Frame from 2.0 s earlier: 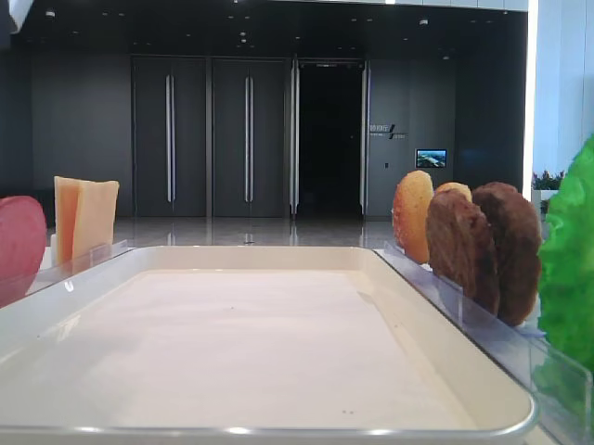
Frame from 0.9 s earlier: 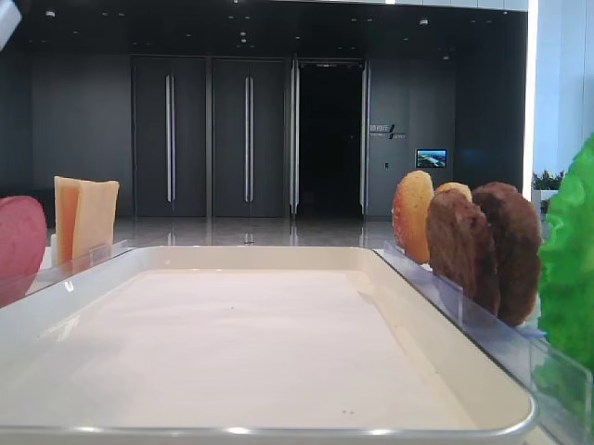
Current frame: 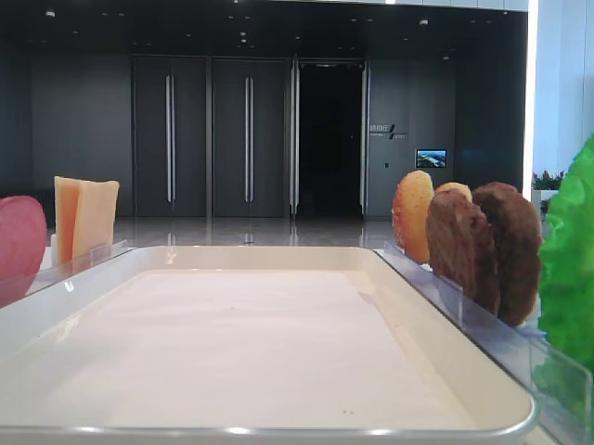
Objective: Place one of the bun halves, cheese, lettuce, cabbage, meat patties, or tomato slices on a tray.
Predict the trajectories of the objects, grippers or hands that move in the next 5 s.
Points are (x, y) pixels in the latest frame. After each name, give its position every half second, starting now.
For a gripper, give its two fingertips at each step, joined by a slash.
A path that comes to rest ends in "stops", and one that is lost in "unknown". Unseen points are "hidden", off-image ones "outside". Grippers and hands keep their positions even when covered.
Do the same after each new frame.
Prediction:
toasted bun half: hidden (182, 6) (189, 35) (175, 54) (204, 153) (214, 211) (223, 269) (223, 297) (217, 304) (210, 314) (203, 332)
robot's left gripper: outside outside (156, 5)/outside (144, 39)/(155, 10) (175, 152)/(187, 126) (222, 227)/(237, 201) (212, 274)/(228, 251) (201, 302)/(218, 281) (181, 326)/(238, 255) (179, 325)/(238, 253) (133, 308)/(203, 242)

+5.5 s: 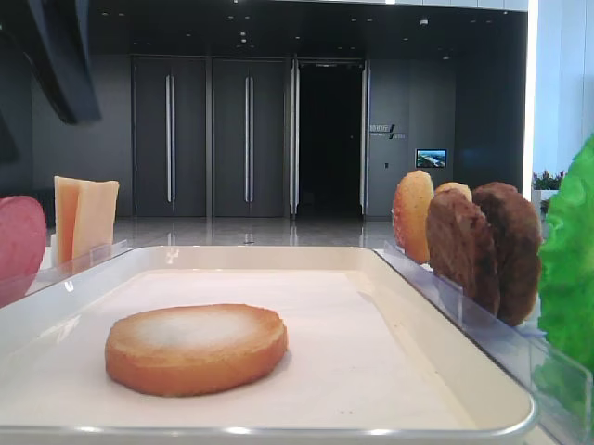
robot's left gripper: (28, 199)/(103, 158) outside outside stops

